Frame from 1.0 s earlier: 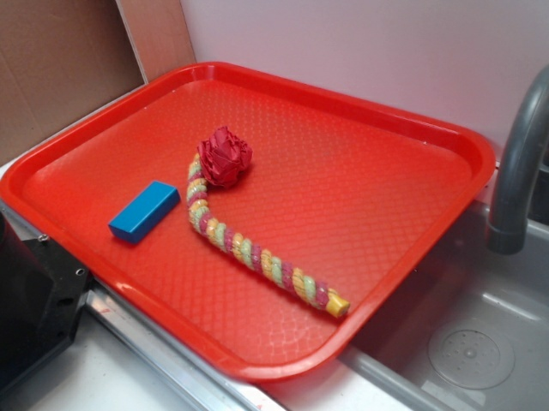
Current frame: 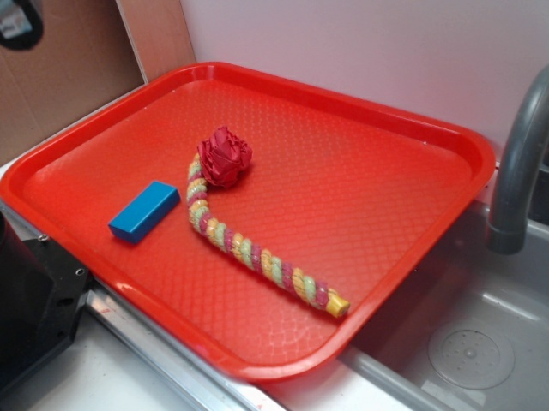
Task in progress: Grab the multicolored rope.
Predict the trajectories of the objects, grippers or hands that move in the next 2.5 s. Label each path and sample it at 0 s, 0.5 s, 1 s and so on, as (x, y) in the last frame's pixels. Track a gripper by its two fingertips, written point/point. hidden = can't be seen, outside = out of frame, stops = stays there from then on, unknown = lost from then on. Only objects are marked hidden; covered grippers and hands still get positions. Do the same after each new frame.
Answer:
multicolored twisted rope: (239, 246) (239, 246) (239, 246) (242, 244) (255, 235) (272, 224)
robot's right gripper: outside/(42, 27) (163, 61)/(125, 116) (243, 163)/(183, 201) (265, 214)/(206, 245) (271, 214)/(221, 245) (260, 219)/(235, 235)

